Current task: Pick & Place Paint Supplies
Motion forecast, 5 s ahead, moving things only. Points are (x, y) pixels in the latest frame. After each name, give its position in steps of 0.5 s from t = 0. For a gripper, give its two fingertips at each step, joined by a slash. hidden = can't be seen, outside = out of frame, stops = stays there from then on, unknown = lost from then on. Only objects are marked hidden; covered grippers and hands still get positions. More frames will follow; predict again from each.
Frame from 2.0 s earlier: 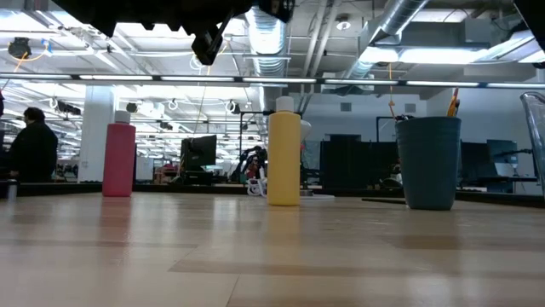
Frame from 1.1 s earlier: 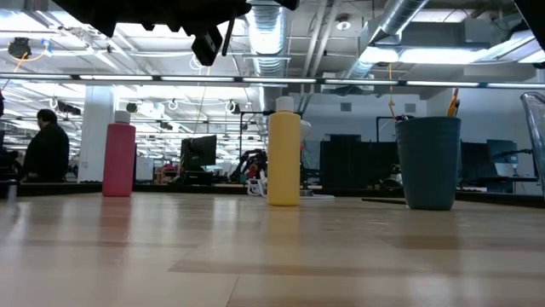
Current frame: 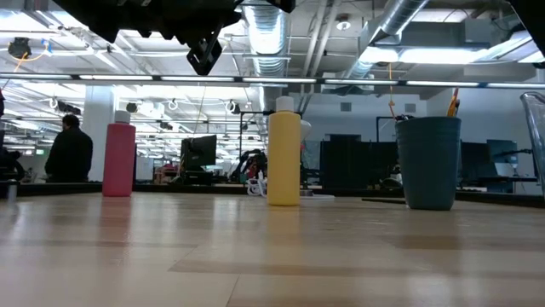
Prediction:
black paintbrush: (222, 26) (221, 28) (224, 22) (223, 24) (222, 26) (221, 29) (239, 36) (296, 44) (365, 40) (409, 48) (415, 75)
robot's left gripper: (234, 11)/(234, 11) (236, 12)/(236, 12) (235, 13)/(235, 13) (236, 13)/(236, 13) (236, 14)/(236, 14) (236, 14)/(236, 14) (239, 19)/(235, 8) (247, 38)/outside (246, 32)/outside (246, 28)/outside (247, 25)/outside
robot's right gripper: outside outside outside/(243, 12) outside/(239, 12) outside/(238, 0) outside (253, 2)/(253, 3) (317, 2)/(317, 2) outside (428, 21)/(428, 21) (425, 65)/(425, 65)

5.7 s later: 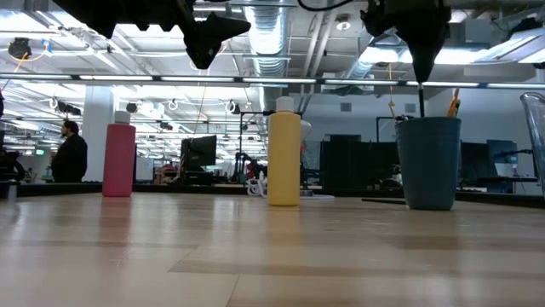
black paintbrush: (422, 113) (423, 116) (424, 119) (425, 123) (428, 134) (431, 145) (433, 153) stops
robot's left gripper: (245, 21)/outside (246, 21)/outside (246, 21)/outside (246, 21)/outside (245, 21)/outside (245, 21)/outside outside (212, 7)/outside (233, 33)/(231, 21) outside outside
robot's right gripper: (418, 83)/(418, 83) (416, 90)/(417, 91) (415, 88)/(422, 91) (423, 89)/(428, 90) (425, 90)/(425, 90) (395, 67)/(395, 67) (345, 38)/(345, 38) (349, 47)/(349, 47) (345, 58)/(345, 58) (331, 39)/(331, 39) (342, 2)/(342, 2)

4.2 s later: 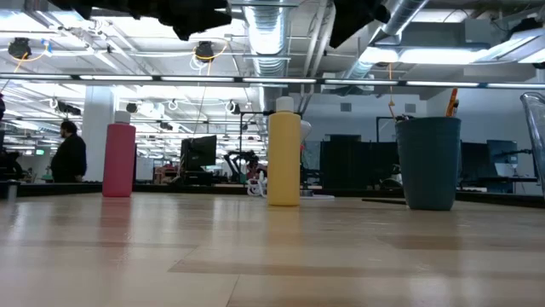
robot's left gripper: (231, 18)/(228, 5) outside outside outside outside outside outside outside outside outside outside
robot's right gripper: (331, 48)/(331, 48) (340, 40)/(340, 40) outside outside (411, 16)/(411, 16) (420, 32)/(419, 33) (438, 85)/(432, 90) (415, 89)/(413, 94) (378, 77)/(378, 86) (325, 37)/(328, 42) (359, 94)/(362, 95)

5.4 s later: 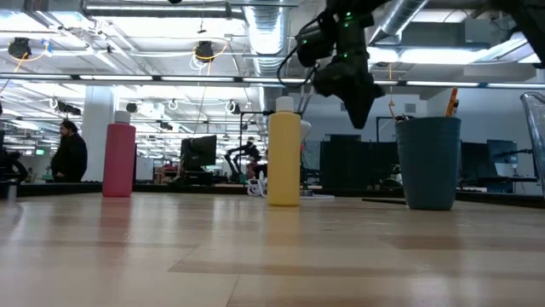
robot's right gripper: (356, 127)/(358, 128) (383, 151)/(385, 151) (377, 152)/(382, 153) (369, 176)/(384, 177) (370, 179)/(389, 179) (370, 185)/(387, 185) (384, 197)/(401, 196) (385, 197)/(397, 196) (392, 208)/(405, 208) (391, 207)/(402, 207) (395, 207)/(397, 207)

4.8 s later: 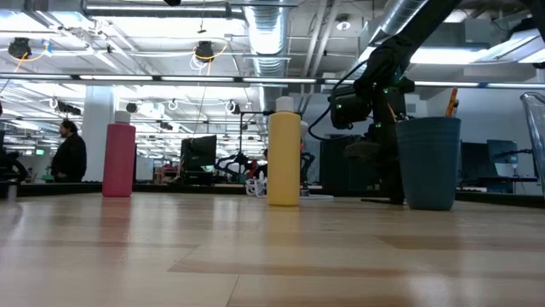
black paintbrush: (391, 201) (390, 201) (372, 197) (372, 193) (371, 187) (370, 179) (359, 172) (339, 151) (320, 130) (310, 117) (307, 112)
robot's left gripper: outside outside outside outside outside outside outside outside (223, 56)/(221, 42) (262, 103)/(263, 84) (290, 96)/(291, 77)
robot's right gripper: (395, 207)/(397, 207) (394, 206)/(394, 206) (377, 198)/(377, 198) (377, 198)/(377, 198) (375, 190)/(375, 190) (372, 180)/(372, 180) (357, 173)/(357, 173) (341, 151)/(341, 151) (326, 132)/(326, 132) (317, 120)/(317, 120) (312, 114)/(312, 114)

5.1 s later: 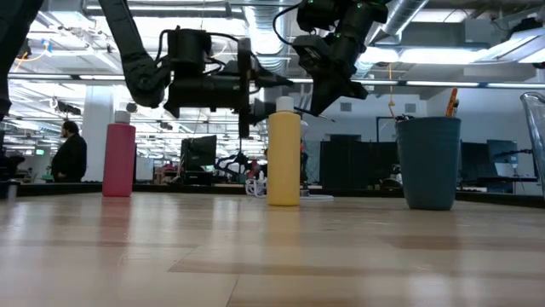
black paintbrush: (307, 112) (304, 110) (301, 108) (303, 149) (304, 190) (307, 199) stops
robot's left gripper: (290, 102)/(293, 82) (286, 113)/(291, 95) (292, 108)/(297, 91) (294, 109)/(294, 109) (295, 109)/(295, 109) (300, 71)/(300, 71) (262, 58)/(262, 58) (244, 19)/(244, 19) outside outside outside
robot's right gripper: (312, 114)/(312, 114) (307, 111)/(307, 111) (305, 110)/(305, 110) (302, 109)/(302, 109) (303, 109)/(303, 109) (286, 99)/(286, 99) (271, 80)/(271, 80) (253, 44)/(253, 44) (262, 58)/(262, 58) (258, 55)/(258, 55) (278, 6)/(278, 6)

